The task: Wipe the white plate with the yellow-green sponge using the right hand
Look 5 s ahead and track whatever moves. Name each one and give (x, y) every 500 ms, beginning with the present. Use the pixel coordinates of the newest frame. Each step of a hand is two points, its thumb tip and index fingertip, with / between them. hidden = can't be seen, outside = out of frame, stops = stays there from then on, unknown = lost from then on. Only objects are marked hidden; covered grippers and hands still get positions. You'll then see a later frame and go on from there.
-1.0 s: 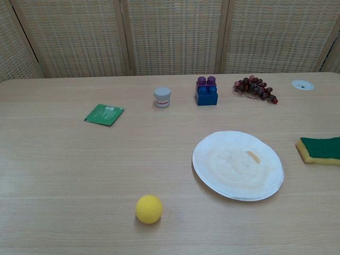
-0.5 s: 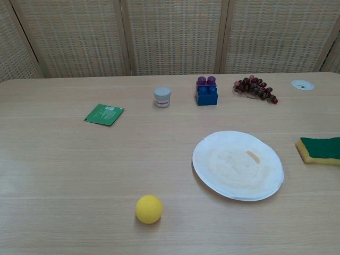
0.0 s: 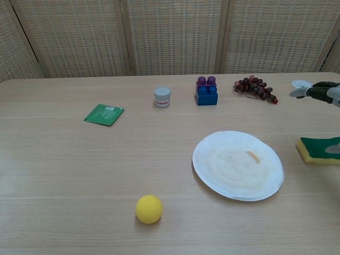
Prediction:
yellow-green sponge: (322, 151) (322, 151) (322, 151) (322, 151) (322, 148) (295, 121) (252, 126) (236, 140) (241, 155) (244, 147) (253, 150)
white plate: (238, 166) (238, 166) (238, 166) (238, 166) (238, 166) (238, 166) (238, 166) (238, 166) (242, 165) (246, 165) (247, 165)
right robot hand: (326, 150)/(290, 95) (311, 159)/(276, 115) (309, 162)/(276, 125) (313, 166)/(286, 134) (309, 155)/(294, 138) (282, 129)/(267, 110) (239, 129)/(226, 113) (223, 142)/(211, 128) (227, 159)/(216, 146) (230, 150)/(220, 138) (238, 152)/(228, 140)

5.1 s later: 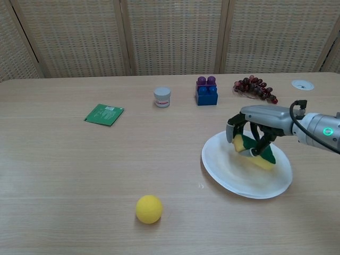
yellow-green sponge: (254, 151) (258, 159) (254, 135) (264, 153) (261, 163) (249, 151) (248, 161) (246, 157) (244, 147) (248, 149) (256, 137)
white plate: (247, 165) (250, 165) (245, 165) (245, 165) (245, 166) (240, 165) stops
right robot hand: (240, 153)/(230, 142) (241, 162)/(232, 151) (239, 132)/(232, 120) (249, 149)/(242, 138) (245, 161)/(237, 149) (232, 148)/(225, 137) (231, 160)/(225, 150) (230, 155)/(224, 144) (227, 144)/(222, 135) (231, 145)/(226, 139) (239, 131)/(234, 126)

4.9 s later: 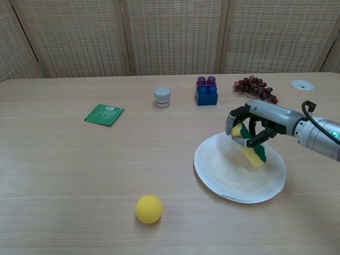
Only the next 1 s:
yellow-green sponge: (249, 145) (282, 105) (267, 136)
right robot hand: (233, 139)/(228, 134) (267, 101)/(260, 97) (270, 137)/(251, 91)

